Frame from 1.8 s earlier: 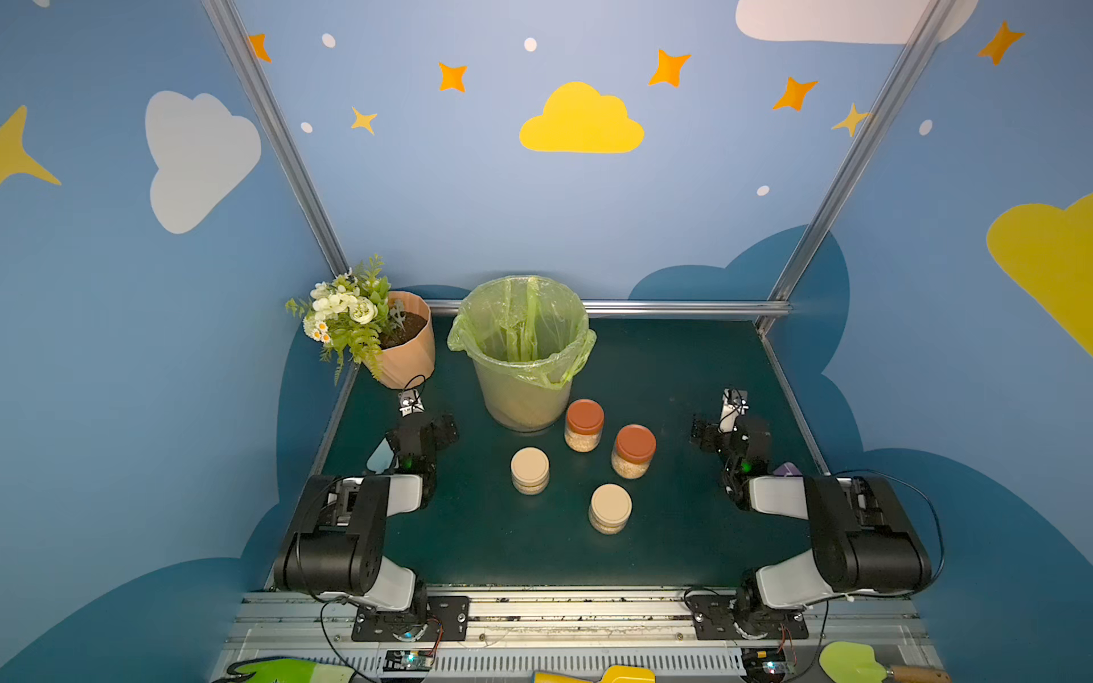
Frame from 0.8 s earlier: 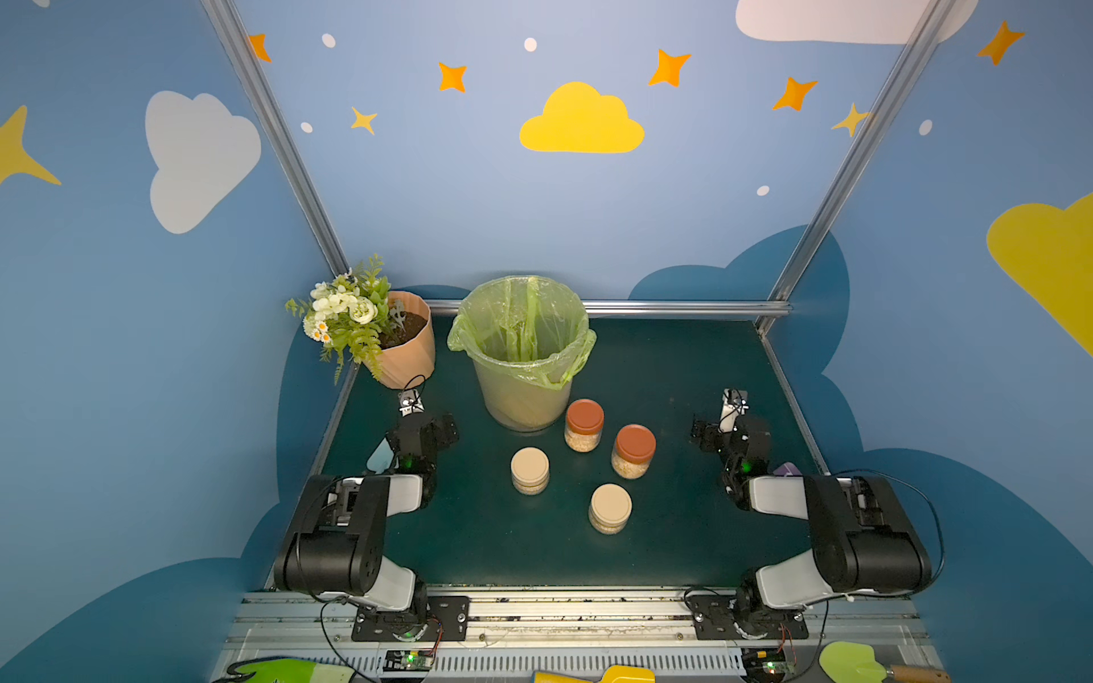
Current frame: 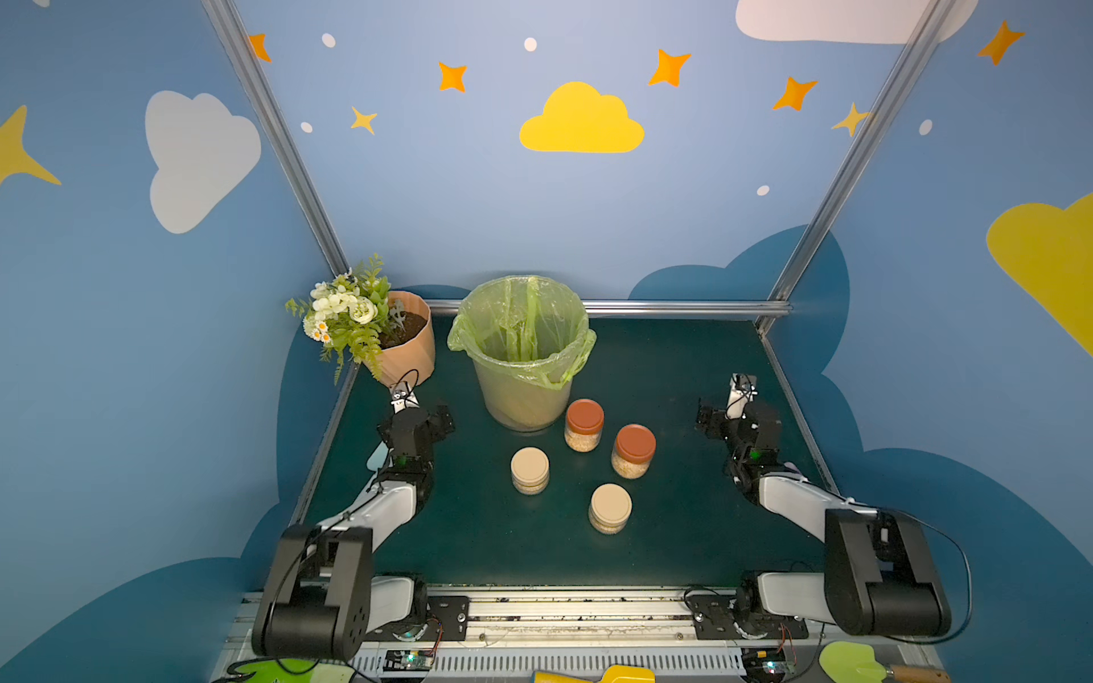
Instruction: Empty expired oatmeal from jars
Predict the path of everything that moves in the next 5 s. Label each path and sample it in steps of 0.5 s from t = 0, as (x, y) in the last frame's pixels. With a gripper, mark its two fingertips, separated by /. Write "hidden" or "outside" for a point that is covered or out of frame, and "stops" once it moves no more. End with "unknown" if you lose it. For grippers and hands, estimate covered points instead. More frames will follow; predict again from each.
clear oatmeal jar: (610, 512) (610, 512) (610, 512) (610, 512) (610, 512) (610, 512) (612, 511) (619, 502) (644, 459) (656, 423) (644, 423)
beige jar lid: (610, 504) (610, 504) (610, 504) (610, 504) (610, 504) (610, 504) (613, 503) (621, 494) (651, 452) (664, 416) (655, 415)
left gripper: (444, 406)/(454, 427) (430, 401)/(446, 429) (477, 437)/(492, 461) (519, 459)/(524, 480) (514, 461)/(519, 483) (511, 463)/(514, 485) (518, 463)/(522, 484) (529, 462)/(534, 484) (562, 456)/(571, 482) (616, 440)/(631, 466) (631, 426)/(646, 453)
right gripper: (699, 423)/(700, 403) (699, 418)/(695, 391) (668, 489)/(658, 466) (620, 528)/(622, 507) (605, 526)/(605, 500) (593, 524)/(591, 495) (599, 523)/(597, 494) (609, 514)/(606, 486) (634, 469)/(632, 448) (650, 426)/(649, 408) (636, 423)/(638, 406)

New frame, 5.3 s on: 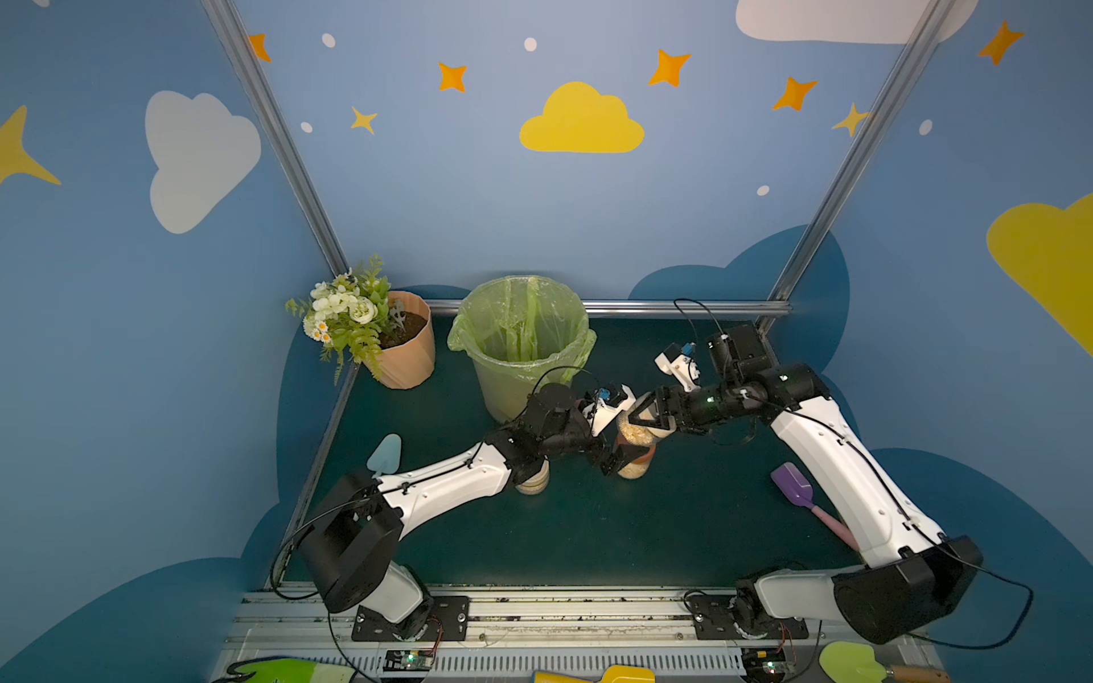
right gripper: (634, 423)/(637, 406) (630, 423)/(635, 406) (627, 424)/(634, 407) (624, 425)/(632, 408) (623, 426)/(632, 409) (623, 428)/(632, 410) (623, 429)/(632, 410) (625, 427)/(633, 407) (638, 420)/(642, 402) (656, 412)/(656, 399) (662, 404)/(655, 388)

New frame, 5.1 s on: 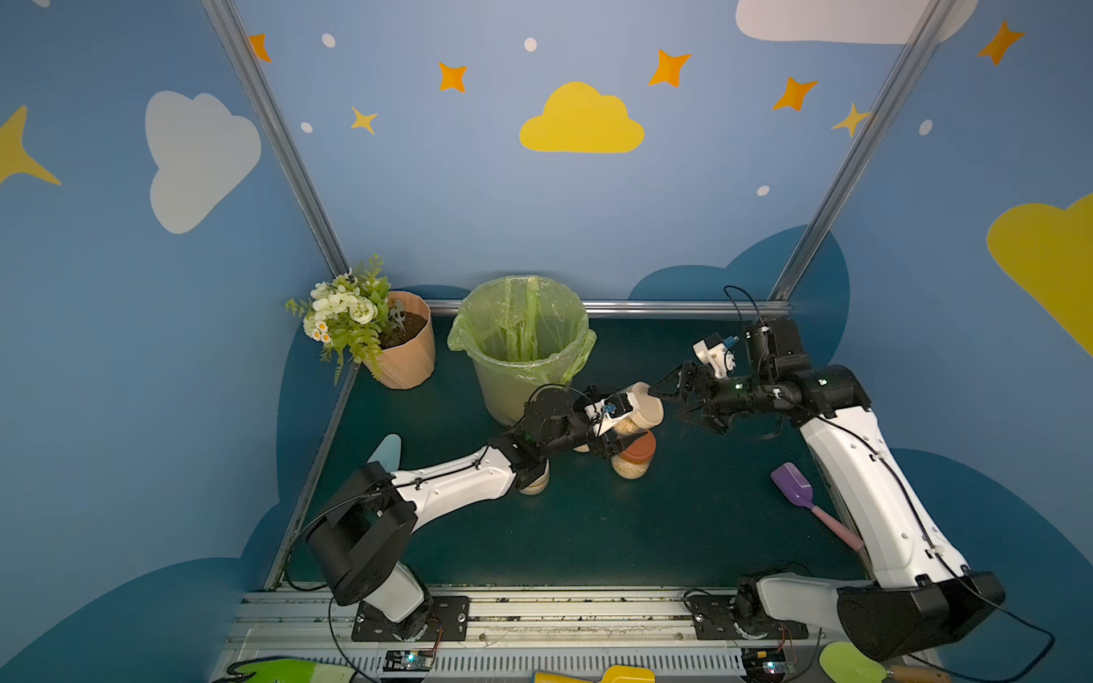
right gripper: (663, 403)/(654, 386) (653, 406)/(646, 389) (644, 410)/(637, 393) (637, 422)/(643, 398) (630, 434)/(649, 403) (639, 437)/(659, 412) (649, 437)/(671, 420) (668, 442)/(685, 434) (664, 410)/(661, 389) (649, 401)/(644, 388) (639, 410)/(640, 393)

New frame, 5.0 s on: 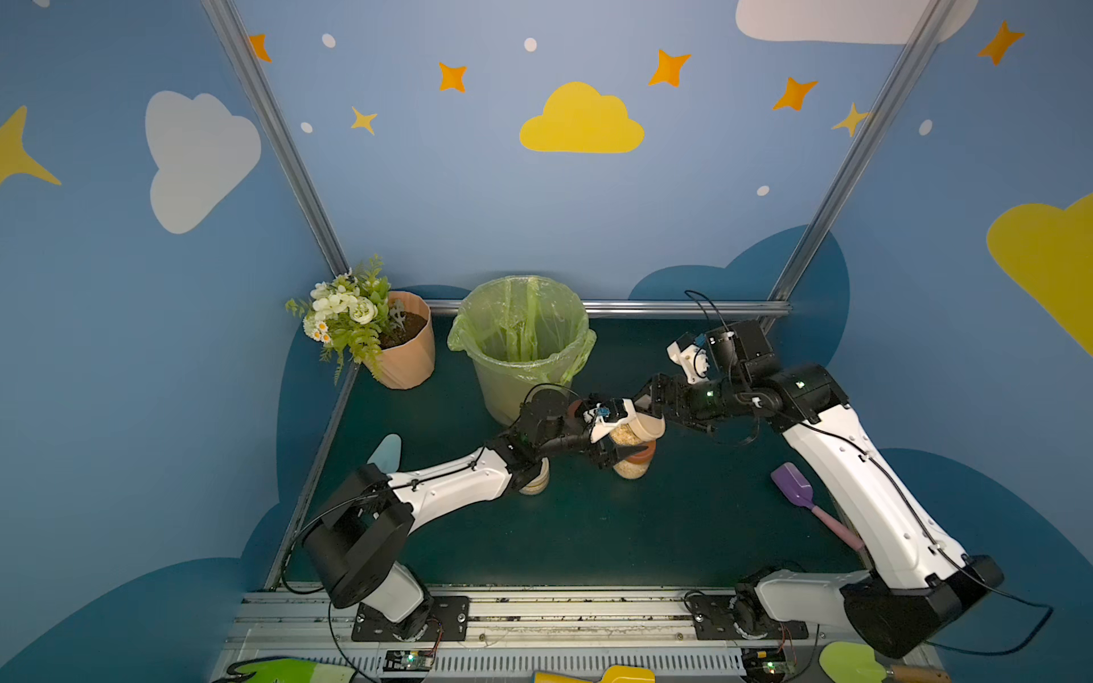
clear oatmeal jar: (634, 425) (628, 425) (620, 425) (608, 428) (596, 430) (565, 440) (538, 452) (529, 457) (522, 454) (527, 417) (532, 381)
beige jar lid: (646, 417) (640, 416) (634, 415) (624, 418) (627, 406) (635, 420) (626, 453) (607, 475) (591, 493) stops
left gripper: (628, 413)/(647, 446) (624, 413)/(643, 447) (618, 413)/(637, 449) (606, 415)/(626, 454) (593, 418)/(612, 458) (561, 428)/(580, 465) (534, 440)/(555, 471) (524, 445)/(547, 474) (517, 442)/(541, 469) (521, 406)/(549, 433) (525, 370)/(556, 398)
right gripper: (639, 410)/(640, 393) (628, 415)/(638, 396) (617, 422)/(634, 400) (615, 435)/(636, 410) (622, 430)/(644, 400) (628, 436)/(651, 409) (616, 463)/(639, 441) (595, 484)/(617, 464) (579, 493)/(598, 475) (579, 450)/(592, 434) (579, 407)/(586, 393)

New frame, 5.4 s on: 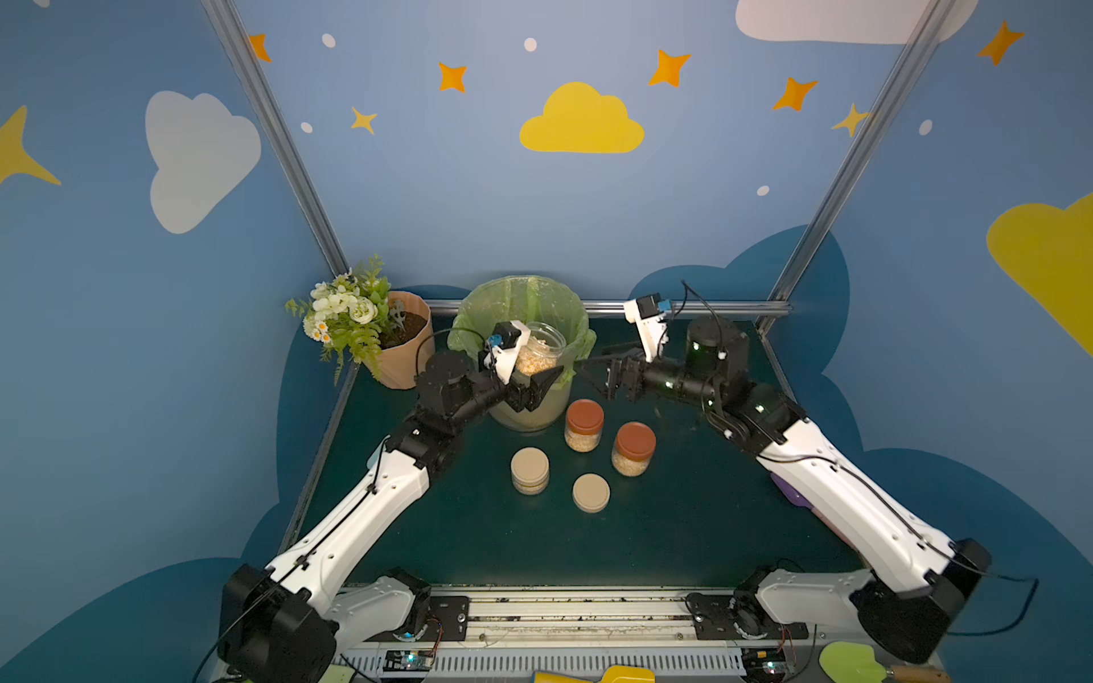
clear oatmeal jar: (536, 352) (531, 331) (529, 323) (526, 318) (516, 315) (506, 312) (508, 314) (510, 315) (511, 311) (509, 303) (508, 301)
left gripper: (528, 341)/(562, 369) (523, 321)/(557, 345) (521, 312)/(552, 336) (517, 307)/(550, 331) (507, 306)/(539, 330) (497, 306)/(528, 328) (495, 303)/(516, 331) (493, 300)/(503, 335) (492, 296)/(506, 338) (493, 283)/(510, 322) (490, 278)/(517, 315)
right gripper: (579, 372)/(581, 360) (546, 331)/(540, 314) (526, 324)/(523, 307) (519, 321)/(516, 304) (508, 318)/(503, 302) (497, 316)/(490, 301) (503, 320)/(493, 300) (508, 324)/(496, 299) (512, 320)/(497, 293) (511, 310)/(499, 279) (506, 312)/(497, 278)

